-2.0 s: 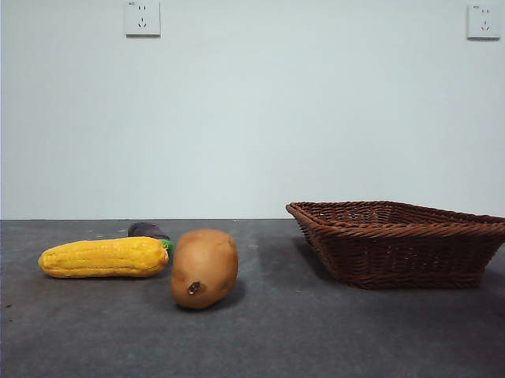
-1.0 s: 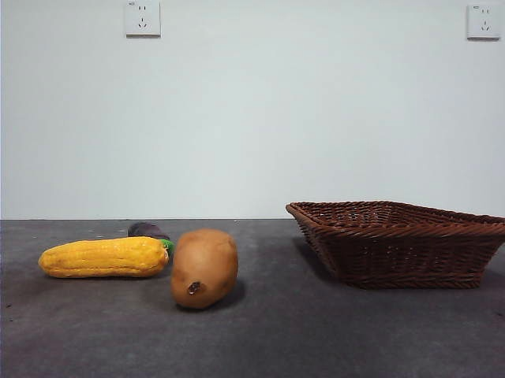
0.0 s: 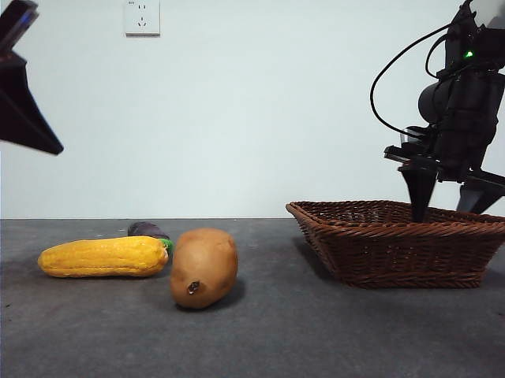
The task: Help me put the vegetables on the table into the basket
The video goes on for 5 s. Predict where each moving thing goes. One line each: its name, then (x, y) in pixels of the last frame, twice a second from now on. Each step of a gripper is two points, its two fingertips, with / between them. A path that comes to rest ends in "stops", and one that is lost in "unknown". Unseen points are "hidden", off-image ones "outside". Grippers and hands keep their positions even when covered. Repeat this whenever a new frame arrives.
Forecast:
brown wicker basket: (398, 243) (412, 212) (412, 186) (410, 181) (377, 167) (372, 168) (404, 176) (410, 183) (396, 177) (371, 171) (386, 181)
yellow corn cob: (104, 258) (104, 258) (104, 258) (167, 119) (242, 88) (307, 168) (334, 186) (346, 193) (324, 186) (288, 178) (305, 188)
brown potato: (204, 268) (204, 268) (204, 268) (204, 268) (204, 268) (204, 268) (204, 268) (208, 257) (255, 194) (328, 152) (337, 182)
left gripper: (57, 154)/(63, 148) (72, 180)/(89, 172) (112, 266)/(120, 250) (157, 130)/(185, 113) (224, 96)/(261, 77) (236, 139)/(285, 97) (126, 161)/(210, 148) (163, 262)/(250, 261) (225, 199)/(289, 197) (271, 138)/(340, 116) (188, 147)/(256, 122)
right gripper: (417, 224)/(456, 224) (447, 185)/(458, 177) (450, 158)/(460, 150) (448, 153)/(459, 145) (411, 139)/(420, 132) (401, 134)/(412, 128) (443, 149)/(453, 140) (449, 154)/(458, 144) (431, 146)/(441, 138) (401, 139)/(412, 131) (415, 151)/(427, 141)

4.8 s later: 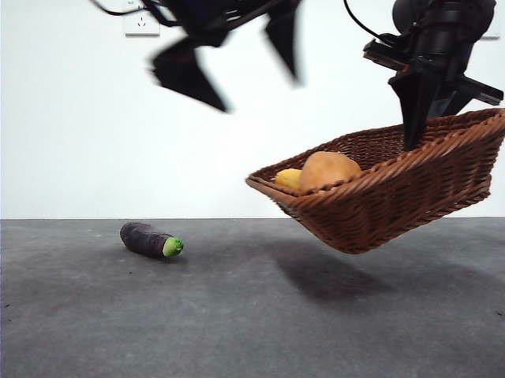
brown wicker basket: (381, 180) (395, 181) (396, 182) (397, 183) (394, 181) (380, 175) (373, 177) (400, 212) (398, 243) stops
yellow corn cob: (300, 187) (314, 189) (316, 190) (317, 190) (314, 189) (298, 179) (294, 176) (334, 204) (333, 226) stops
brown potato: (331, 180) (346, 184) (348, 184) (348, 185) (345, 183) (328, 173) (320, 171) (350, 206) (352, 228) stops
purple eggplant: (151, 240) (151, 240) (151, 240) (147, 238) (247, 88) hidden hidden (377, 198) hidden hidden hidden
left gripper: (228, 111)/(298, 83) (122, 208)/(187, 189) (108, 230)/(172, 222) (130, 244)/(164, 239) (228, 96)/(279, 85) (245, 51)/(296, 28) (244, 37)/(289, 4) outside outside outside outside
right gripper: (409, 150)/(421, 141) (425, 151)/(436, 142) (426, 152)/(438, 142) (427, 153)/(438, 143) (425, 151)/(436, 141) (410, 144)/(421, 135) (402, 147)/(413, 140) (433, 192)/(444, 187) (437, 224)/(460, 221) (441, 144)/(497, 155) outside

